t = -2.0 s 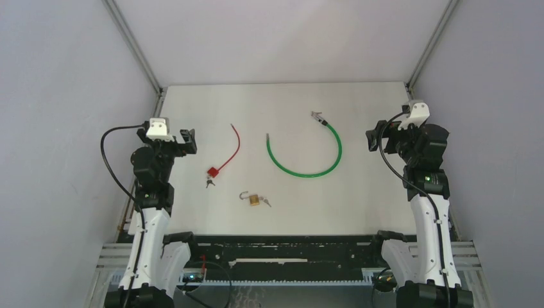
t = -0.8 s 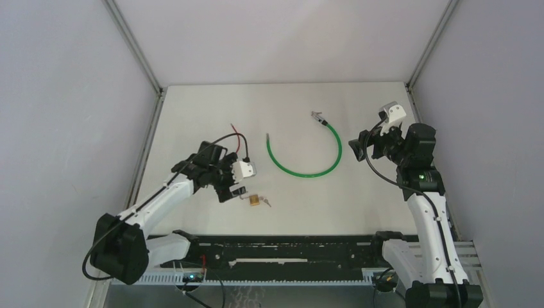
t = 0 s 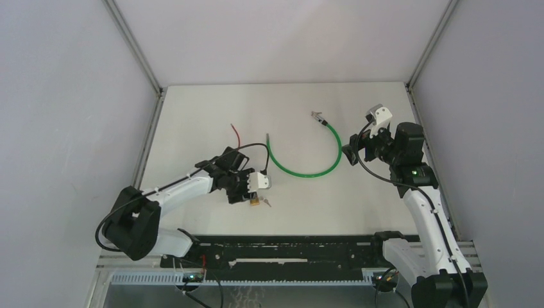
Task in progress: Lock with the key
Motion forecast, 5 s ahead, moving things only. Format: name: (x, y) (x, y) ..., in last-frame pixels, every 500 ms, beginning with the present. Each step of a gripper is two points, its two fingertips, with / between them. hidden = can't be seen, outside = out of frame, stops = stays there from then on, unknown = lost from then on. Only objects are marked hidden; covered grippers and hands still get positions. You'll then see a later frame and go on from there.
brass padlock with keys: (253, 199) (253, 199) (253, 199) (253, 200) (255, 197) (264, 179) (275, 170) (277, 172) stops
left gripper: (253, 196)/(233, 203) (250, 193)/(235, 198) (247, 197)/(236, 202) (246, 198)/(239, 201) (248, 194)/(245, 197) (258, 179)/(255, 181) (268, 170)/(267, 173) (271, 172)/(270, 175) stops
right gripper: (343, 147)/(353, 165) (342, 148)/(353, 165) (342, 149)/(352, 166) (341, 149)/(352, 166) (336, 150)/(347, 166) (313, 153)/(322, 166) (292, 157)/(286, 175) (285, 165)/(281, 180) (280, 171)/(278, 179) (280, 172)/(278, 180) (283, 170)/(282, 177)

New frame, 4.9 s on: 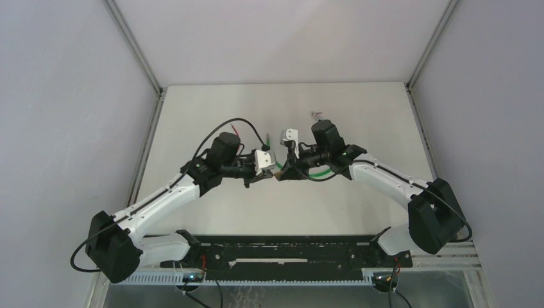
brass padlock with keys: (278, 175) (295, 161) (299, 160) (299, 161) (301, 162) (301, 165) (300, 167) stops
left gripper: (272, 174)/(271, 176) (269, 146)/(273, 172) (281, 140)/(284, 172) (291, 152)/(290, 167) (294, 160)/(293, 165) (292, 164)/(292, 168) (291, 166)/(291, 169) stops
right gripper: (280, 173)/(279, 180) (298, 158)/(296, 166) (301, 158)/(299, 166) (301, 159)/(298, 167) (303, 159)/(301, 167) (305, 155)/(305, 168) (303, 158)/(304, 171) (301, 163)/(301, 172) stops

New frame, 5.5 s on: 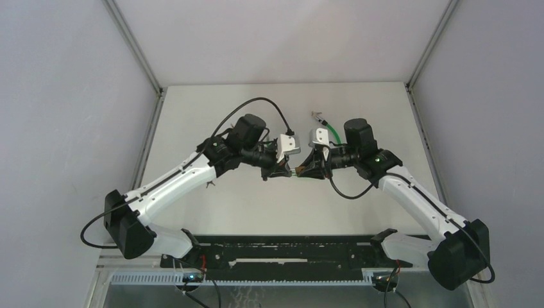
brass padlock with keys: (298, 171) (298, 168) (298, 168) (298, 167) (298, 167) (299, 166) (302, 164) (300, 171) (302, 171) (311, 161) (314, 157)
left gripper: (292, 172)/(291, 175) (292, 169)/(291, 172) (292, 168)/(291, 172) (292, 168)/(291, 171) (292, 167)/(291, 170) (293, 167)/(292, 170) (296, 165)/(295, 169) (294, 172)/(293, 176) (297, 172)/(296, 176) (302, 162)/(302, 165) (304, 157)/(303, 161)
right gripper: (299, 168)/(298, 175) (300, 165)/(299, 173) (300, 164)/(299, 173) (300, 164)/(299, 172) (300, 163)/(299, 172) (301, 163)/(300, 171) (303, 161)/(302, 169) (301, 168)/(299, 177) (303, 168)/(300, 179) (310, 156)/(307, 174) (314, 149)/(312, 169)

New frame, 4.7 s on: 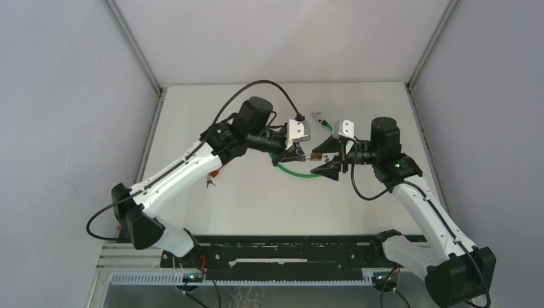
left gripper: (305, 157)/(304, 160) (304, 157)/(303, 161) (304, 158)/(303, 161) (303, 159)/(302, 163) (302, 161)/(301, 164) (302, 160)/(301, 163) (302, 161)/(301, 164) (302, 161)/(301, 166) (301, 154)/(301, 165) (297, 145)/(298, 163) (301, 152)/(301, 163)

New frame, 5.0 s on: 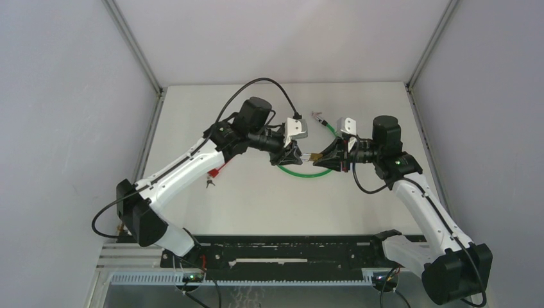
left gripper: (301, 152)/(302, 163) (302, 155)/(303, 163) (303, 157)/(303, 163) (304, 158)/(303, 163) (304, 159)/(303, 163) (305, 159)/(304, 163) (306, 158)/(305, 162) (307, 158)/(307, 162) (307, 159)/(306, 165) (305, 161)/(304, 170) (304, 161)/(303, 175)

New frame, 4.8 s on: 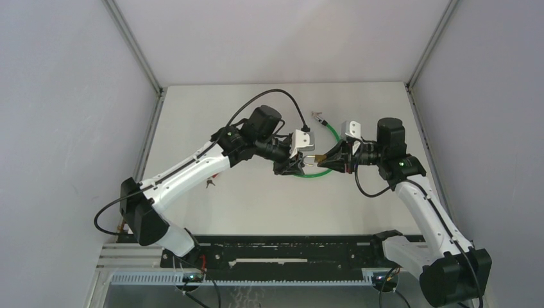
left gripper: (304, 163)/(303, 174) (303, 156)/(303, 177) (305, 155)/(307, 169) (307, 158)/(307, 164) stops

